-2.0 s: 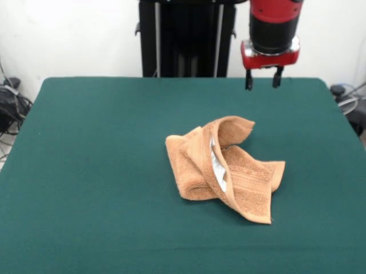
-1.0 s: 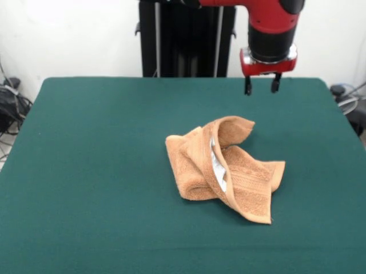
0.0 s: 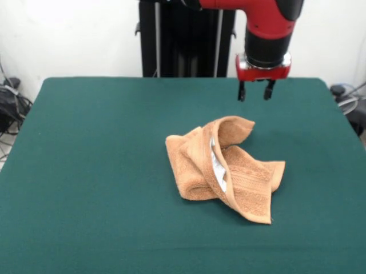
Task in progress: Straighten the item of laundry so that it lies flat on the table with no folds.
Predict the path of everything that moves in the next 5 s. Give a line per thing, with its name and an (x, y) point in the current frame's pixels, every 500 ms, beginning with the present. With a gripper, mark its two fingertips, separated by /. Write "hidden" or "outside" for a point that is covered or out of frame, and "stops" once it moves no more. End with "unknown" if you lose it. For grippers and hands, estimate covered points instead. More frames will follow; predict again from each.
gripper: (264, 97)/(246, 99) (262, 97)/(243, 98) (259, 101)/(240, 102) (260, 107)/(241, 108) (260, 107)/(241, 108) (260, 111)/(240, 112) (257, 120)/(238, 121) (256, 121)/(237, 122) (255, 121)/(236, 122) (254, 123)/(236, 123) (253, 123)/(235, 124)

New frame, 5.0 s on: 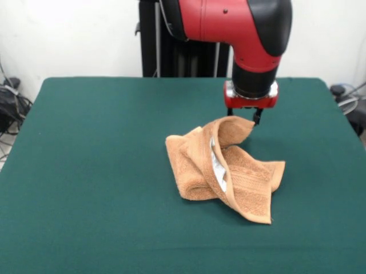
gripper: (253, 123)/(235, 124) (255, 125)/(237, 126) (261, 131)/(242, 132) (264, 132)/(244, 132) (266, 125)/(247, 127) (268, 128)/(248, 129) (270, 131)/(250, 132) (280, 129)/(259, 130) (281, 121)/(260, 122) (284, 116)/(263, 118) (284, 107)/(262, 109)

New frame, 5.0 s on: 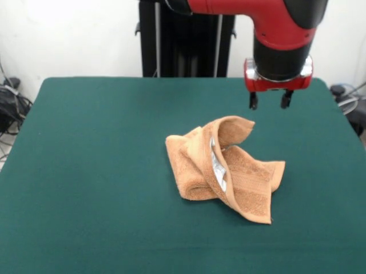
gripper: (283, 107)/(261, 108) (270, 106)/(247, 108) (266, 114)/(244, 115) (265, 118)/(243, 119) (265, 118)/(244, 119) (268, 116)/(247, 117) (268, 116)/(247, 117) (269, 119)/(248, 120) (270, 124)/(248, 125) stops

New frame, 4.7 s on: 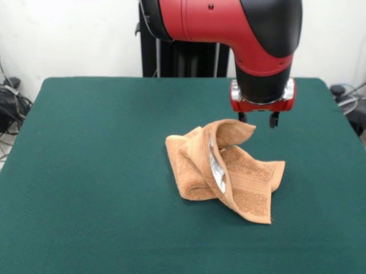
gripper: (271, 125)/(249, 126) (271, 125)/(249, 126) (271, 128)/(248, 129) (269, 129)/(247, 130) (266, 129)/(244, 130) (264, 131)/(241, 132) (263, 131)/(240, 132) (263, 132)/(240, 133) (263, 134)/(240, 134) (262, 134)/(240, 134) (254, 134)/(246, 134)

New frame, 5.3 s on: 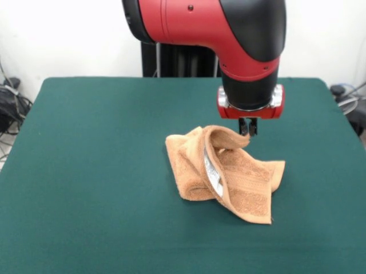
gripper: (250, 134)/(250, 134) (250, 134)/(250, 134) (252, 123)/(252, 123) (256, 96)/(256, 96) (246, 95)/(246, 95) (225, 94)/(225, 94) (225, 91)/(225, 91) (223, 89)/(223, 89) (214, 83)/(214, 83) (214, 86)/(214, 86) (222, 94)/(222, 94)

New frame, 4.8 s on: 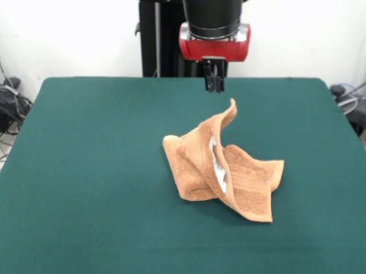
gripper: (214, 87)/(214, 87) (223, 94)/(223, 94) (224, 94)/(224, 94) (224, 94)/(224, 94) (224, 94)/(224, 94) (240, 93)/(216, 93) (242, 93)/(219, 92) (240, 94)/(216, 93) (239, 99)/(217, 99) (239, 99)/(217, 99) (248, 98)/(225, 99)

